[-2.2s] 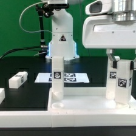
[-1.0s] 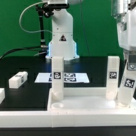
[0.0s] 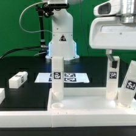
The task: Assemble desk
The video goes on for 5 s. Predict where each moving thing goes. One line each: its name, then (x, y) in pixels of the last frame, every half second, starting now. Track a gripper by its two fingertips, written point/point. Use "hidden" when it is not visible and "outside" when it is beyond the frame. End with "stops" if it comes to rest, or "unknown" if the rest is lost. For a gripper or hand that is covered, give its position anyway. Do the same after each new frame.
white desk leg with marker tags: (130, 84) (123, 85) (122, 84) (122, 84) (123, 84) (123, 84) (123, 84) (123, 83) (127, 84) (125, 84) (123, 84)
gripper: (116, 68)/outside (119, 69)/(133, 70) (121, 68)/(131, 70) (125, 69)/(129, 70) (122, 68)/(132, 70) (114, 69)/outside (109, 72)/outside (116, 72)/(130, 73) (122, 72)/(130, 74) (129, 73)/(130, 74) (120, 71)/outside

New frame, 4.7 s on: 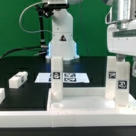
white desk leg with marker tags: (123, 84) (123, 84) (123, 84) (122, 84) (123, 85) (124, 85) (124, 85) (124, 85) (124, 85) (123, 85) (125, 86)
gripper: (125, 72)/(133, 75) (118, 72)/outside (109, 71)/outside (112, 72)/(130, 72) (115, 72)/(125, 73) (121, 72)/(122, 74) (119, 70)/(132, 74) (113, 73)/outside (114, 72)/(132, 73) (119, 72)/(129, 73) (125, 72)/(128, 74)

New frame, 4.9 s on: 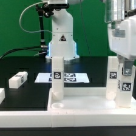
gripper: (123, 72)/(127, 74) (127, 72)/(129, 74) (121, 72)/outside (112, 72)/outside (117, 72)/(133, 74) (118, 72)/(125, 74) (126, 72)/(125, 74) (124, 71)/(128, 75) (118, 75)/outside (111, 74)/outside (117, 74)/(129, 76)

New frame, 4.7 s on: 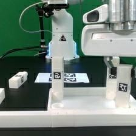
gripper: (114, 74)/(135, 76) (117, 74)/(127, 76) (121, 73)/(123, 76) (123, 73)/(121, 76) (118, 67)/(117, 71) (102, 55)/(101, 58) (100, 56)/(100, 59) (57, 41)/(65, 38) (47, 38)/(63, 34) (15, 53)/(36, 51) (8, 61)/(29, 60)

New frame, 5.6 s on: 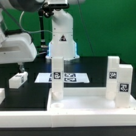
white desk leg with marker tags: (18, 80) (18, 80) (18, 80) (18, 80) (18, 80) (18, 80) (19, 80) (19, 76) (18, 59) (14, 51) (24, 52)
gripper: outside/(19, 72) (1, 72)/(20, 71) (0, 76)/(18, 76) (5, 79)/(21, 79) (4, 80)/(20, 81) (7, 81)/(20, 82) (10, 82)/(16, 82) (10, 78)/(17, 78) (8, 62)/(16, 62) (4, 46)/(14, 45) outside/(8, 39)

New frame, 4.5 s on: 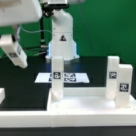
white desk leg with marker tags: (14, 51) (24, 52) (34, 53) (32, 56) (49, 70) (54, 81) (56, 84) stops
gripper: (4, 46)/(14, 45) outside/(8, 39) (24, 30)/(37, 30) (26, 35)/(38, 35) (41, 49)/(53, 48) (49, 63)/(61, 63) (51, 67)/(63, 68) (51, 68)/(63, 69) (44, 68)/(70, 69) (45, 69)/(72, 69) (51, 59)/(80, 58)

